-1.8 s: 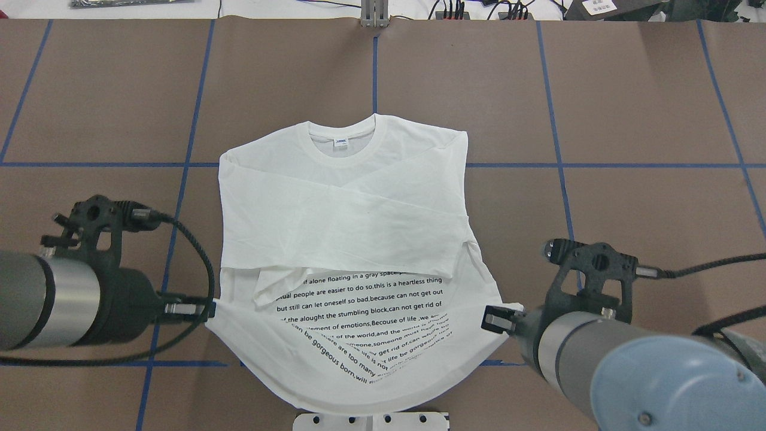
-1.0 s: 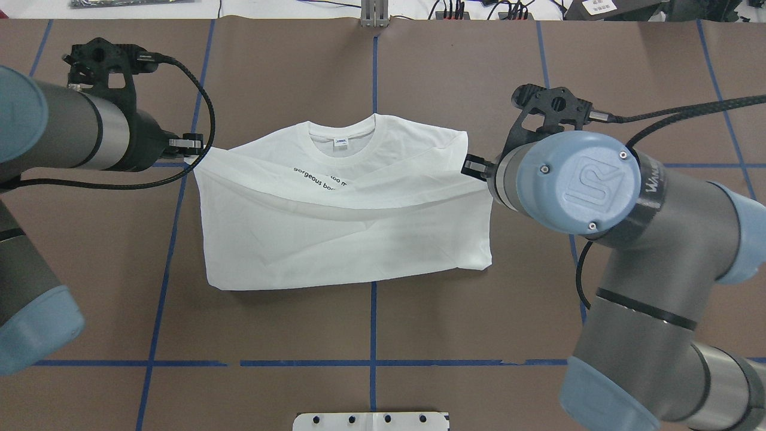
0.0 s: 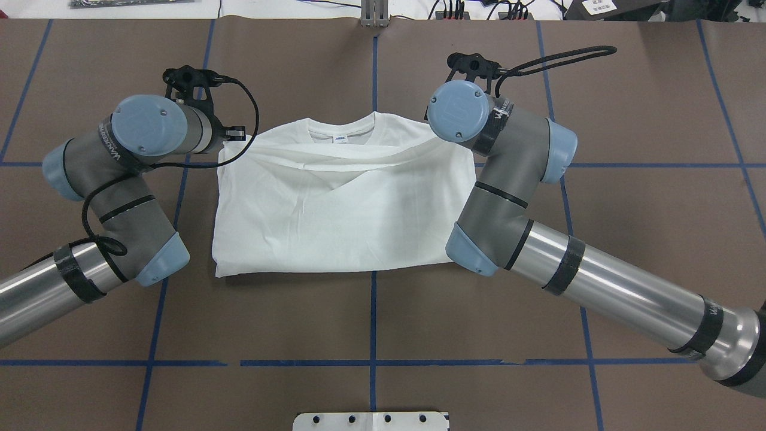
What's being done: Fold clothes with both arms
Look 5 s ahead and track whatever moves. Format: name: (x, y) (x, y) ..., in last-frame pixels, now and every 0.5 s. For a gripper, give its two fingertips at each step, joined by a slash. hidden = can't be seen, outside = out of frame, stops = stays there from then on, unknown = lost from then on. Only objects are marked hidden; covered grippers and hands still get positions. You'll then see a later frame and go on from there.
white printed T-shirt: (347, 199) (347, 199) (347, 199) (347, 199) (347, 199) (347, 199) (347, 199) (338, 194) (320, 186) (303, 177) (293, 166)
robot's left gripper: (226, 136)/(227, 136) (223, 132)/(232, 133) (188, 158)/(226, 167) (191, 223)/(230, 230) (210, 243)/(249, 247) (212, 247)/(251, 251) (224, 258)/(261, 264) (237, 257)/(248, 259) (221, 249)/(222, 249) (174, 170)/(175, 171) (192, 71)/(193, 72)
robot's right gripper: (457, 124)/(459, 125) (450, 121)/(467, 125) (458, 122)/(502, 128) (459, 129)/(505, 134) (459, 132)/(504, 136) (456, 133)/(503, 136) (455, 132)/(501, 136) (455, 132)/(501, 136) (454, 133)/(501, 136) (449, 137)/(495, 140) (439, 144)/(485, 146)

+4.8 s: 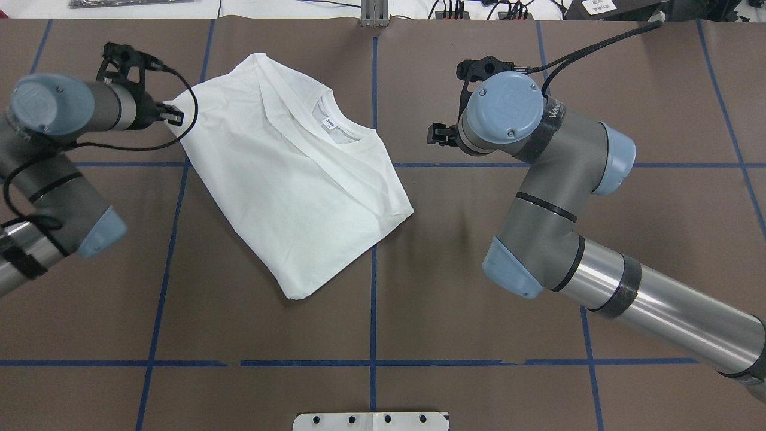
white printed T-shirt: (293, 172) (292, 157) (291, 147) stops
robot's left gripper: (175, 109)/(176, 110) (214, 51)/(215, 51) (192, 58)/(216, 69) (173, 60)/(210, 76) stops
robot's right gripper: (443, 141)/(489, 144) (434, 147)/(480, 150) (394, 158)/(439, 167) (355, 162)/(393, 179) (334, 163)/(371, 180) (338, 176)/(374, 192) (343, 187)/(378, 202) (349, 200)/(383, 215) (351, 206)/(380, 218) (353, 209)/(374, 218) (363, 213)/(364, 213)

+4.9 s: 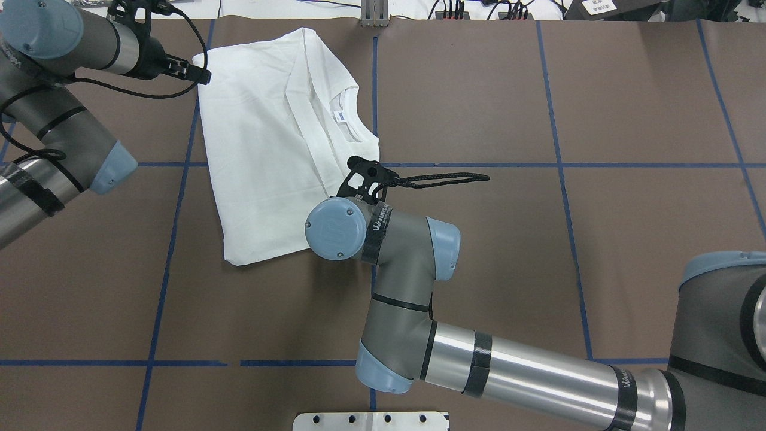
robot's left gripper: (171, 64)/(209, 79) (172, 65)/(210, 79) (172, 65)/(210, 79) (170, 66)/(208, 80) (154, 78)/(192, 92) (139, 88)/(178, 100) (132, 92)/(171, 104) stops
robot's right gripper: (363, 213)/(364, 213) (365, 212)/(367, 213) (350, 188)/(386, 199) (334, 193)/(380, 197) (328, 208)/(369, 194) (339, 215)/(368, 197) (340, 212)/(357, 201) (337, 218)/(353, 207) (336, 216)/(342, 211) (343, 205)/(343, 205) (375, 199)/(375, 199)

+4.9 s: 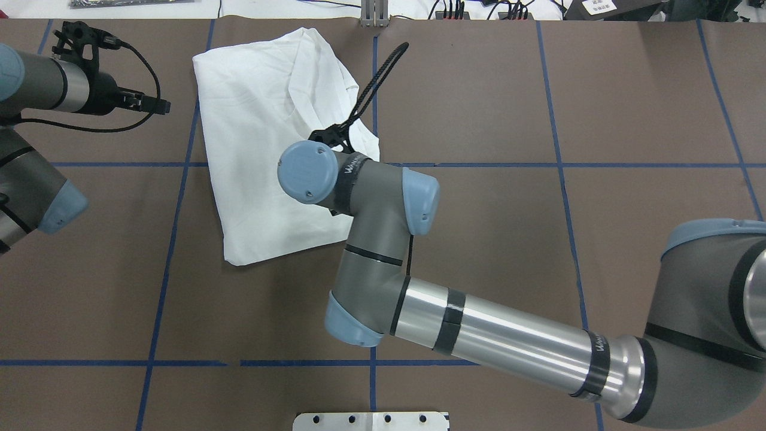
white printed T-shirt: (291, 147) (297, 152) (299, 153) (299, 153) (299, 153) (299, 153) (299, 153) (299, 153) (299, 153) (307, 156) (318, 168)
robot's right gripper: (367, 198)/(367, 198) (400, 207)/(400, 207) (379, 199)/(403, 191) (361, 205)/(404, 207) (363, 226)/(395, 242) (363, 227)/(389, 245) (356, 229)/(378, 246) (358, 225)/(375, 238) (367, 226)/(369, 227) (380, 217)/(380, 218) (392, 253)/(393, 253)

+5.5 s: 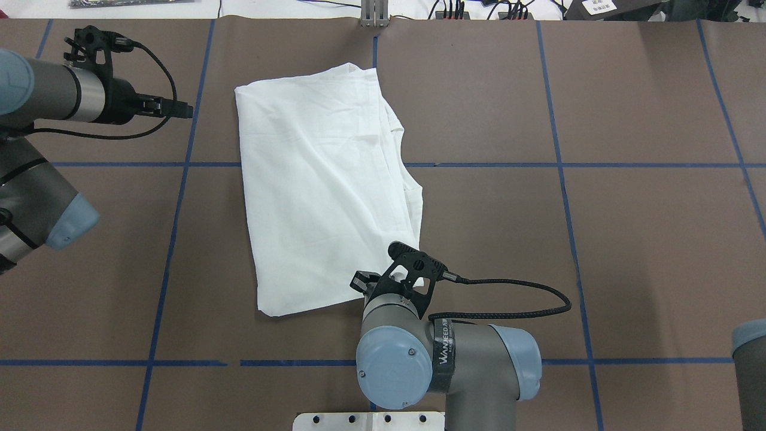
white printed T-shirt: (328, 190) (328, 190) (328, 190) (328, 190) (328, 190) (328, 190) (328, 190) (328, 190) (330, 197) (336, 212) (342, 245)
robot's left gripper: (154, 108)/(193, 114) (199, 189)/(242, 185) (237, 277)/(278, 259) (242, 308)/(277, 290) (247, 318)/(280, 302) (256, 311)/(278, 301) (258, 310)/(280, 300) (262, 308)/(280, 300) (274, 298)/(275, 298) (280, 300)/(281, 300) (273, 315)/(274, 315)
robot's right gripper: (386, 279)/(387, 280) (387, 279)/(388, 279) (387, 277)/(388, 277) (387, 275)/(388, 275) (388, 274)/(388, 275) (388, 275)/(388, 275) (387, 275)/(388, 275) (388, 275)/(388, 275) (387, 274)/(388, 274) (405, 282)/(406, 282) (424, 296)/(425, 296)

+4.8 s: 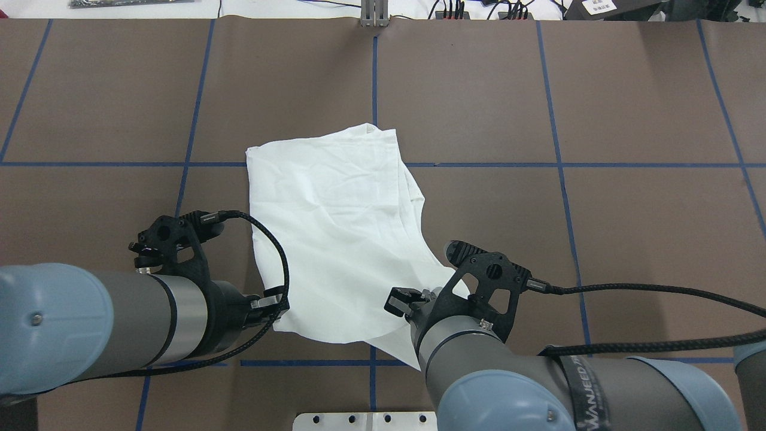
white printed T-shirt: (343, 243) (339, 247) (334, 232) (329, 213) (326, 200) stops
robot's left gripper: (277, 309)/(279, 309) (271, 297)/(272, 297) (252, 220)/(253, 220) (256, 156)/(256, 156) (261, 143)/(262, 143) (259, 143)/(261, 142) (215, 117)/(252, 120) (190, 109)/(235, 116) stops
robot's right gripper: (422, 296)/(423, 297) (409, 269)/(410, 269) (388, 200)/(389, 200) (374, 158)/(374, 159) (366, 150)/(367, 151) (364, 147)/(366, 148) (342, 131)/(373, 138) (314, 175)/(357, 184) (320, 199)/(361, 209) (320, 209)/(352, 217) (339, 213)/(339, 213)

